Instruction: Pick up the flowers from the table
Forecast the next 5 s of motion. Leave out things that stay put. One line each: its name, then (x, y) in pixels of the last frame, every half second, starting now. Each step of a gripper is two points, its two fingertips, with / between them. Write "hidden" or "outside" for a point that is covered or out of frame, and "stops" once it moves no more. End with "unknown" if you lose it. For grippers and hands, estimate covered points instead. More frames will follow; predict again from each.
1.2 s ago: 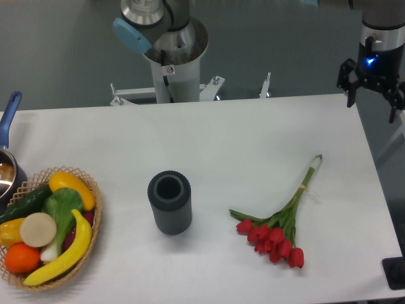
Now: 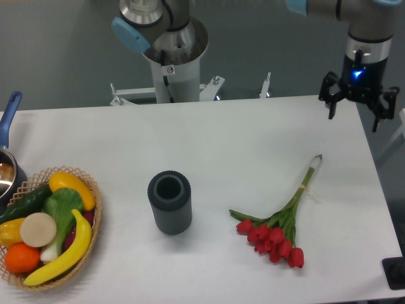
gripper: (375, 128)/(334, 117) (354, 143)/(314, 134) (335, 164)/(297, 154) (321, 178)/(285, 168) (314, 201)/(281, 188) (309, 207)/(278, 190) (306, 214)/(276, 197) (303, 217)/(273, 199) (298, 220)/(270, 203) (292, 219)/(274, 207) (299, 217)/(284, 209)

